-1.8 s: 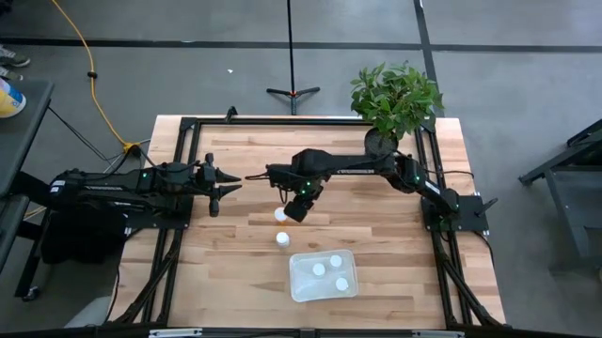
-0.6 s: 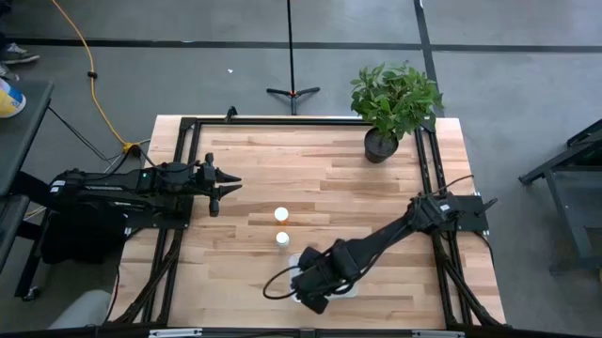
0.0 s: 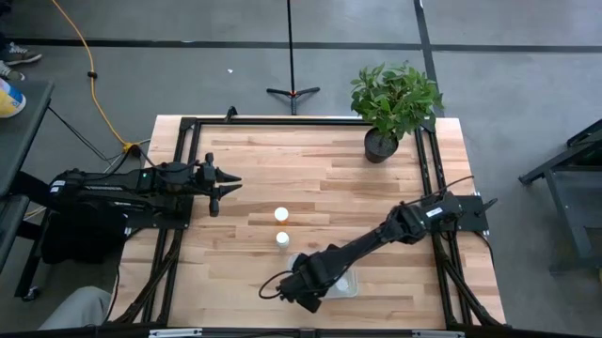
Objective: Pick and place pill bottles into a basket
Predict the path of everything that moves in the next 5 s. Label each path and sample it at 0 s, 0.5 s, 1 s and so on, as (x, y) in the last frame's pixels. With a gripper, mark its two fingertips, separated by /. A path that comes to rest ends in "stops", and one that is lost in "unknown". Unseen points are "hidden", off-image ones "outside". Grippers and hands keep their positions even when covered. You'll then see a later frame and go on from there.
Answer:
robot's left gripper: (241, 179)/(242, 186) (241, 179)/(242, 186) (241, 179)/(242, 186) (241, 179)/(242, 186) (241, 179)/(242, 187) (242, 180)/(242, 187) (242, 180)/(242, 187) (242, 180)/(242, 187) (242, 180)/(242, 187) (246, 182)/(246, 190) (236, 191)/(235, 199)
robot's right gripper: (324, 283)/(327, 278) (322, 281)/(325, 274) (322, 283)/(326, 277) (319, 288)/(326, 275) (318, 288)/(327, 273) (305, 270)/(314, 255) (285, 243)/(292, 226) (305, 194)/(313, 176) (346, 170)/(354, 150) (371, 186)/(375, 169) (365, 196)/(370, 182)

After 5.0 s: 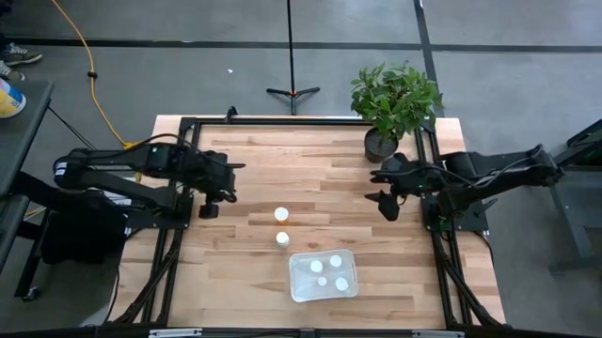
orange pill bottle with white cap: (281, 215) (281, 215) (281, 215) (281, 215) (281, 215) (281, 215) (281, 215) (281, 215) (281, 215) (283, 213) (291, 231)
robot's left gripper: (236, 191)/(235, 199) (257, 200)/(255, 207) (272, 202)/(271, 210) (279, 193)/(276, 212) (284, 200)/(281, 220) (284, 206)/(281, 225) (285, 209)/(283, 227) (286, 210)/(283, 228) (287, 213)/(285, 225) (284, 209)/(282, 222) (298, 225)/(294, 240)
robot's right gripper: (365, 196)/(370, 182) (375, 190)/(381, 177) (380, 192)/(386, 180) (381, 192)/(387, 181) stops

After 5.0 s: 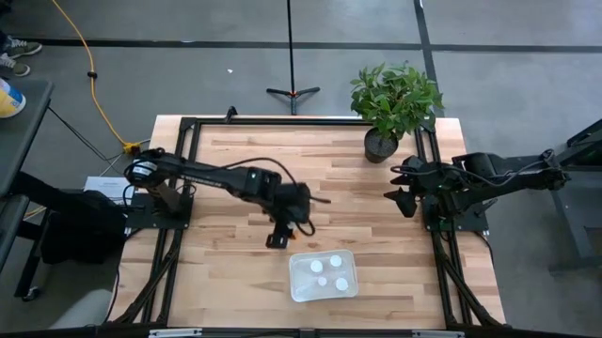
orange pill bottle with white cap: (291, 231) (298, 264) hidden hidden hidden (297, 261) stops
robot's left gripper: (298, 225)/(294, 240) (304, 258)/(300, 274) (309, 269)/(304, 286) (310, 259)/(304, 277) (316, 248)/(310, 267) (287, 228)/(281, 247) (283, 234)/(277, 251) (288, 229)/(283, 247) (287, 227)/(282, 245) (282, 230)/(278, 248) (288, 233)/(284, 250)
robot's right gripper: (384, 195)/(390, 183) (383, 197)/(388, 186) (379, 203)/(385, 191) (381, 210)/(385, 198) stops

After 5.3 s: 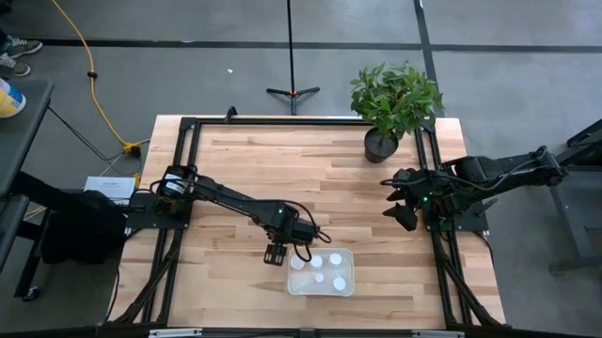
robot's left gripper: (284, 233)/(280, 250) (288, 235)/(284, 252) (286, 238)/(284, 250) (282, 235)/(279, 247) (299, 239)/(296, 251) (306, 266)/(302, 278) (310, 270)/(306, 283) (310, 267)/(306, 281) (314, 258)/(310, 275) (323, 215)/(323, 231) (318, 187)/(319, 203)
robot's right gripper: (383, 214)/(386, 201) (384, 214)/(387, 201) (384, 214)/(388, 201) (384, 214)/(388, 201) (384, 214)/(388, 201) (384, 214)/(388, 201) (383, 213)/(388, 201) (384, 214)/(388, 202) (385, 216)/(388, 204) (386, 219)/(388, 205) (397, 208)/(396, 194)

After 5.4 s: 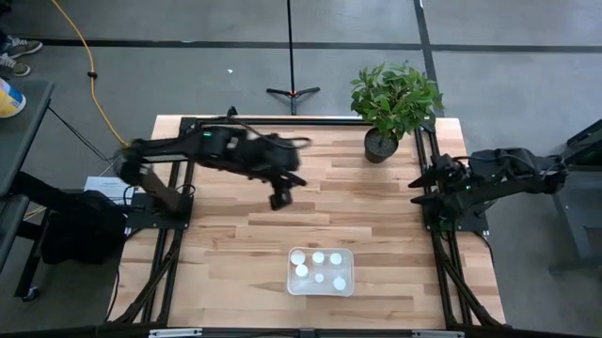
robot's left gripper: (297, 169)/(300, 185) (266, 168)/(268, 181) (244, 165)/(245, 176) (228, 157)/(230, 166) (229, 161)/(233, 170) (230, 164)/(233, 175) (228, 173)/(227, 184) (234, 179)/(234, 190) (237, 180)/(237, 191) (239, 182)/(240, 194) (241, 184)/(242, 197)
robot's right gripper: (410, 201)/(407, 188) (411, 194)/(409, 181) (422, 177)/(421, 165) (424, 168)/(425, 157) (425, 157)/(428, 143) (403, 176)/(403, 161) (387, 189)/(385, 176) (384, 187)/(383, 174) (383, 185)/(383, 172) (378, 183)/(381, 173) (377, 193)/(379, 179)

